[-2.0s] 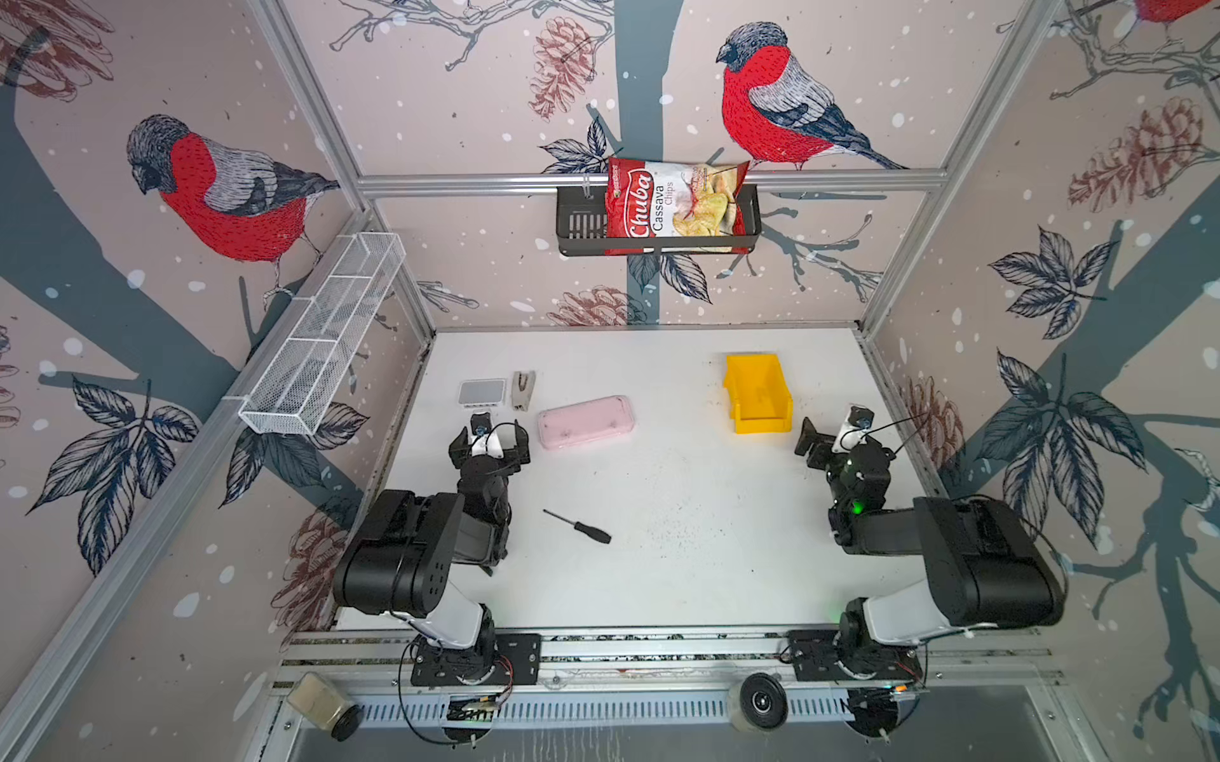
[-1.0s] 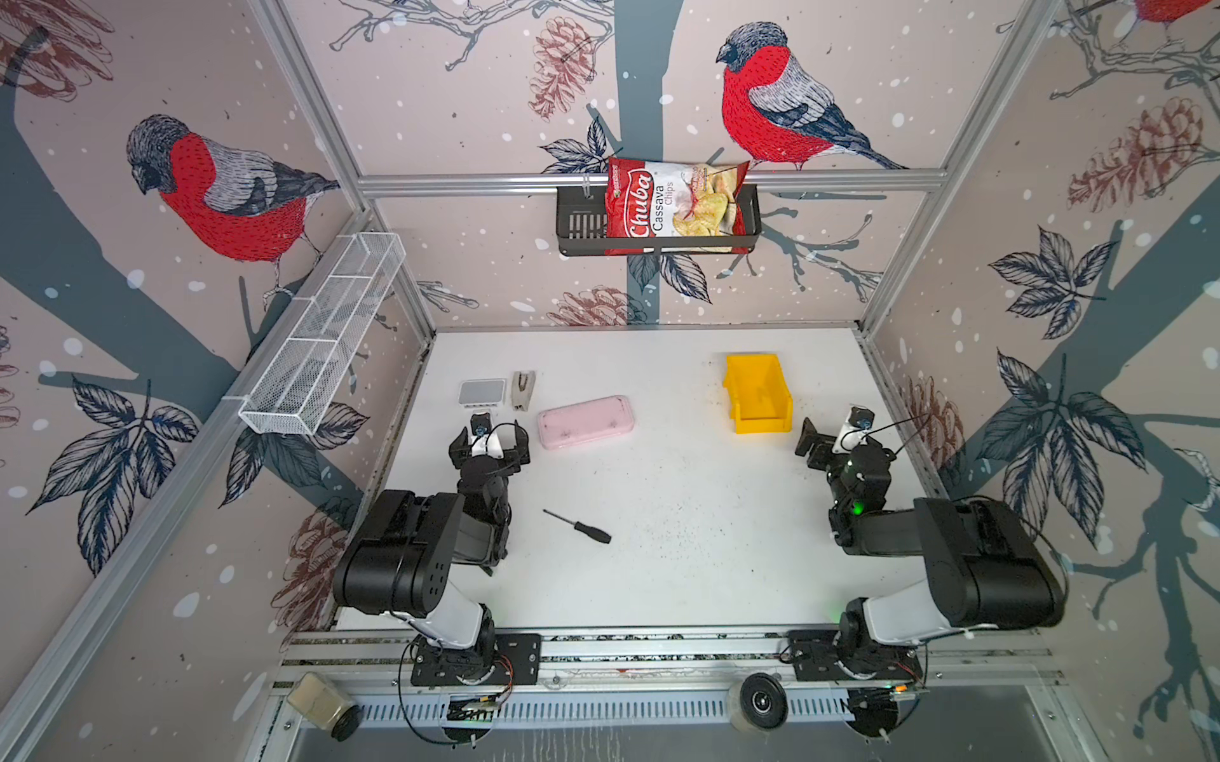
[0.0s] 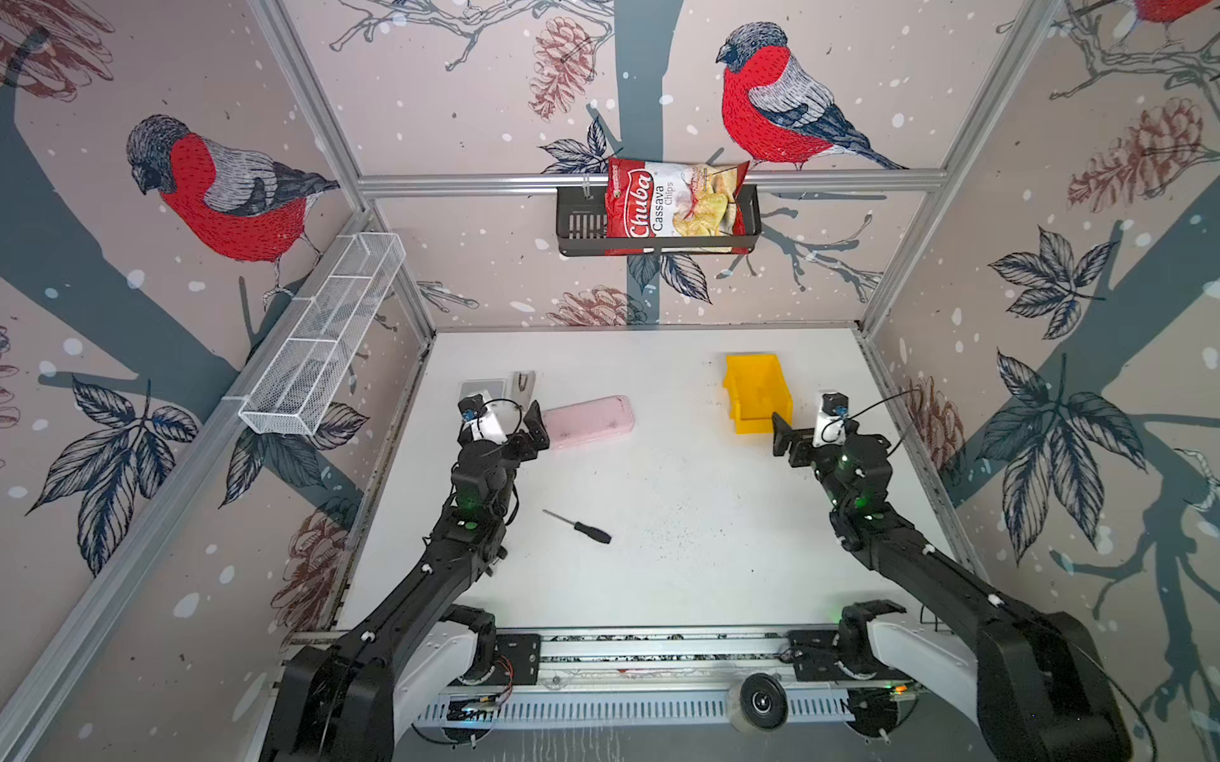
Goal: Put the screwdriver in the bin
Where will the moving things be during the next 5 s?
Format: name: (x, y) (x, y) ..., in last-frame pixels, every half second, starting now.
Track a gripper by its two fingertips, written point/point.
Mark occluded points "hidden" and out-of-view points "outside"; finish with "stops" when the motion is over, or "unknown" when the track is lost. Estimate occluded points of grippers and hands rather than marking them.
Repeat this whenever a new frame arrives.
black-handled screwdriver: (578, 526) (578, 526) (578, 526) (578, 526) (578, 526) (578, 526) (578, 528) (580, 511) (586, 467) (611, 417) (662, 398)
robot's left gripper: (490, 414)/(536, 403) (497, 481)/(528, 453) (531, 516)/(554, 479) (542, 538)/(556, 502) (555, 522)/(564, 501) (556, 525)/(561, 516) (558, 525)/(559, 522) (561, 501)/(562, 499) (564, 453)/(566, 451) (595, 388)/(597, 387) (654, 375)/(656, 375)
robot's right gripper: (774, 415)/(822, 410) (695, 459)/(734, 428) (664, 482)/(697, 443) (663, 486)/(695, 445) (663, 487)/(696, 446) (662, 491)/(694, 449) (662, 492)/(693, 451) (658, 490)/(689, 447) (651, 482)/(684, 439) (647, 469)/(674, 430) (663, 433)/(687, 410)

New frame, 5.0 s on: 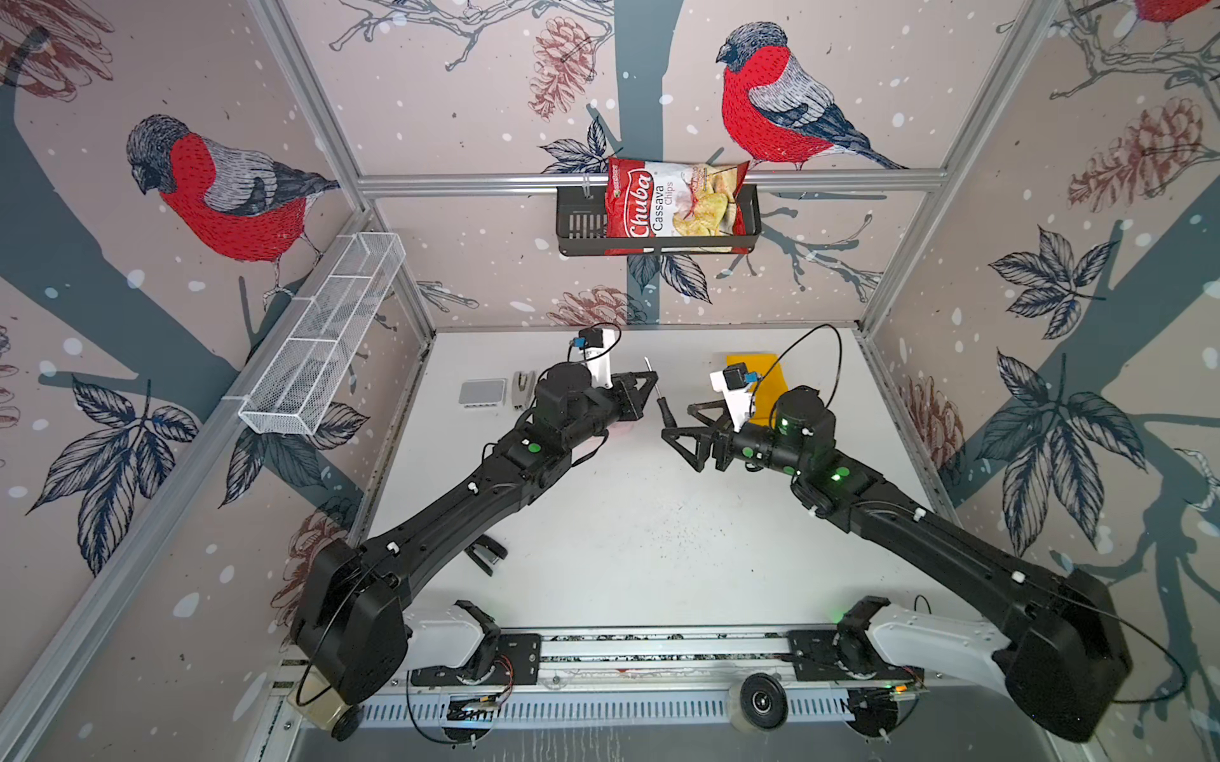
black-handled screwdriver: (661, 398) (675, 394) (675, 394) (684, 389) (736, 373) (764, 368) (762, 378) (754, 391) (749, 399) stops
robot's left gripper: (654, 375)/(656, 375) (669, 370)/(671, 370) (669, 368)/(671, 368) (655, 365)/(678, 367) (642, 369)/(684, 387) (676, 398)/(713, 437) (678, 402)/(715, 444) (669, 406)/(706, 447) (663, 406)/(702, 446) (635, 404)/(679, 435) (553, 405)/(602, 418)
robot's right gripper: (663, 433)/(687, 410) (677, 429)/(685, 423) (678, 431)/(680, 429) (687, 426)/(690, 423) (741, 409)/(746, 407) (772, 397)/(777, 394) (770, 404)/(775, 402) (763, 415)/(769, 413) (758, 416)/(768, 412) (753, 403)/(787, 390) (787, 390)/(836, 385)

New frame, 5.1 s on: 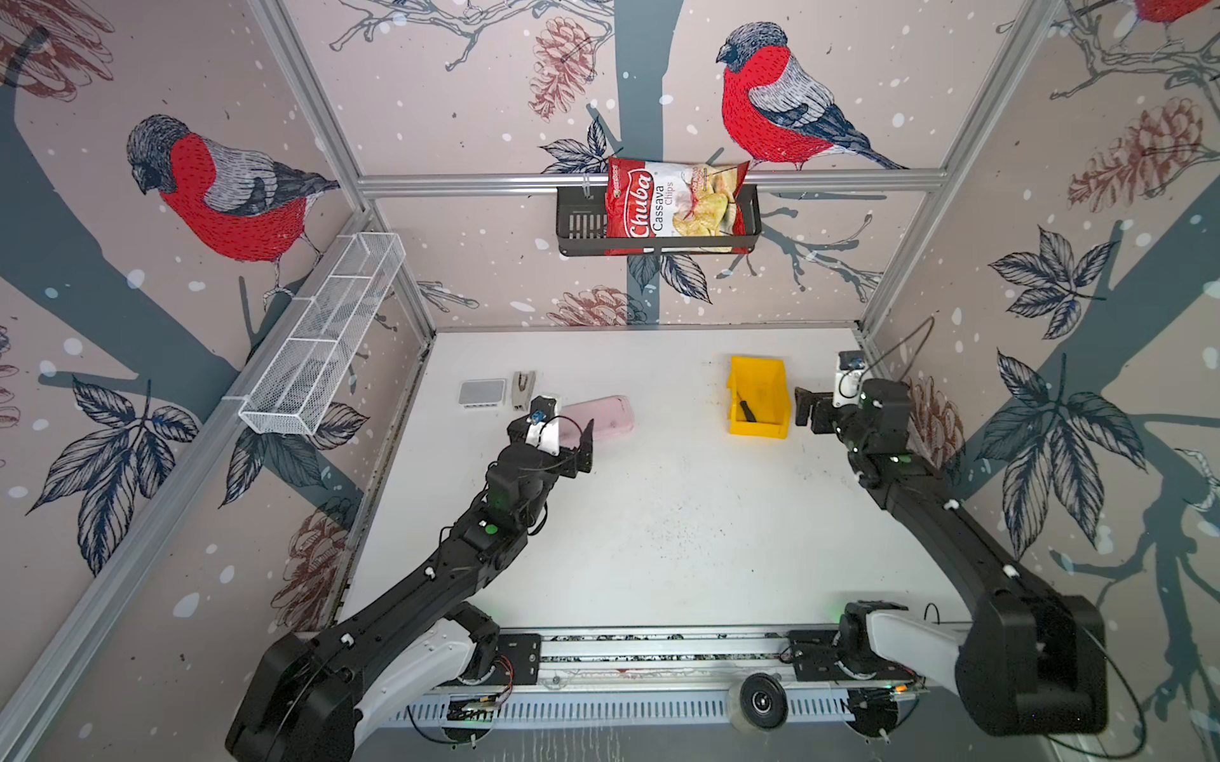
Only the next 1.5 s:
robot's left gripper: (541, 410)/(591, 421) (471, 446)/(521, 442) (464, 438)/(512, 432) (464, 429)/(511, 422)
robot's right gripper: (796, 391)/(846, 389) (821, 430)/(872, 440) (819, 424)/(867, 435) (810, 418)/(856, 428)

